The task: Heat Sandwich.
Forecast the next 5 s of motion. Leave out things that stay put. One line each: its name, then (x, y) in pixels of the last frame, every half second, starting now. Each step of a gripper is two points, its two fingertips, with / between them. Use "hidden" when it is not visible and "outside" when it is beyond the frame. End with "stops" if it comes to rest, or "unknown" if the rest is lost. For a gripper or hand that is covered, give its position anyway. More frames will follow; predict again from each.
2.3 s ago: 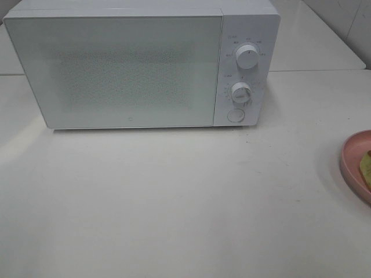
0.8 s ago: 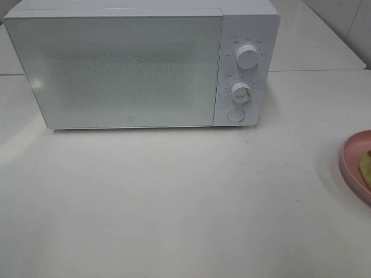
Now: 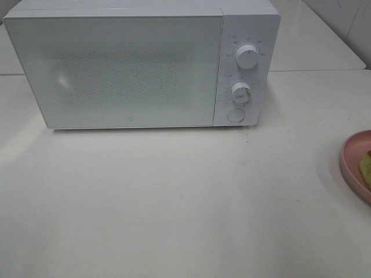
right gripper: outside outside outside outside (296, 94)/(303, 93) (268, 114)/(274, 112) (249, 128)/(254, 127) (248, 123)/(253, 123) (252, 121)/(256, 122) (256, 126)/(259, 129) (260, 130)/(261, 135)

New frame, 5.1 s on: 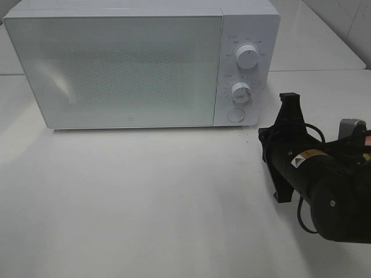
white microwave door: (121, 72) (121, 72) (121, 72) (121, 72) (121, 72) (121, 72) (113, 88) (95, 111) (72, 129) (67, 132) (67, 132)
right gripper: (261, 131)/(261, 136) (241, 130)/(242, 135) (240, 121)/(240, 125) (239, 117)/(239, 121) (237, 115)/(237, 119) (233, 114)/(234, 118) (231, 113)/(231, 117) (230, 113)/(231, 117) (231, 113)/(231, 117) (231, 115)/(231, 119) (235, 126)/(236, 130)

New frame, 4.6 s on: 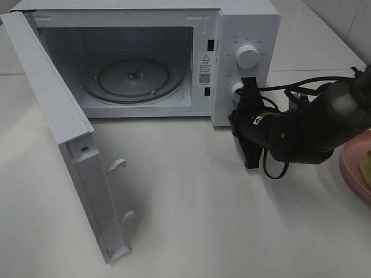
right gripper: (231, 116)/(231, 120) (237, 129)/(238, 133) (238, 154)/(241, 158) (255, 188)/(261, 191) (330, 167)/(339, 168) (348, 155)/(370, 153) (338, 168)/(367, 162) (327, 182)/(364, 171) (328, 189)/(356, 177) (341, 187)/(360, 178) (354, 186)/(364, 179)

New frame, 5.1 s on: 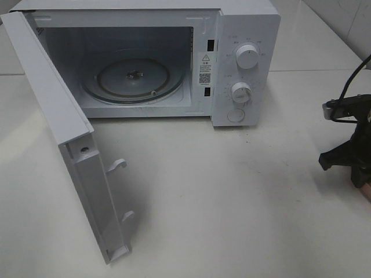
pink plate with sandwich: (369, 167) (370, 166) hidden hidden hidden (364, 160) (352, 166) (327, 161) (287, 151) (253, 145) (232, 143)
right gripper: (357, 185)/(365, 179) (363, 183)/(369, 177) (370, 172)/(370, 168) (370, 172)/(370, 167) (368, 188)/(370, 182) (360, 199)/(364, 192) (346, 205)/(350, 198) (331, 205)/(333, 198) (308, 204)/(308, 195) (290, 196)/(290, 188) (279, 187)/(280, 179)

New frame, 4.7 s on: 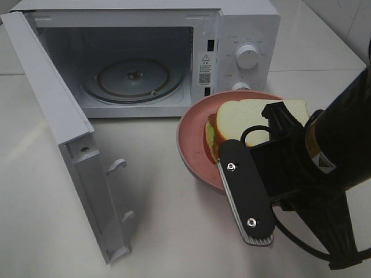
pink plate with sandwich: (242, 143) (225, 142) (219, 140) (203, 126) (173, 112) (157, 106) (145, 99) (135, 92) (128, 89) (128, 82) (133, 79)
right gripper: (284, 193)/(285, 185) (276, 183)/(277, 175) (272, 177)/(273, 169) (253, 161)/(254, 154) (219, 145)/(220, 138) (200, 136)/(201, 129) (184, 127)/(186, 121) (170, 120)/(171, 114) (157, 115)/(158, 109) (149, 108)/(150, 103) (149, 104)/(150, 99)

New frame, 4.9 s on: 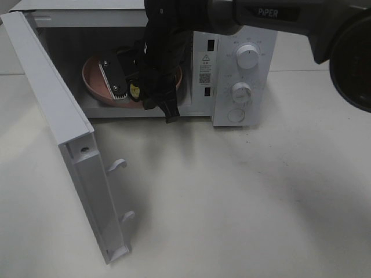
right gripper: (148, 104)/(150, 99) (150, 104)/(151, 98) (151, 103)/(152, 96) (152, 107)/(151, 88) (153, 109)/(152, 84) (153, 109)/(154, 82) (165, 119)/(167, 87) (186, 126)/(187, 91) (213, 138)/(218, 100) (262, 164)/(278, 120) (308, 183)/(339, 134)

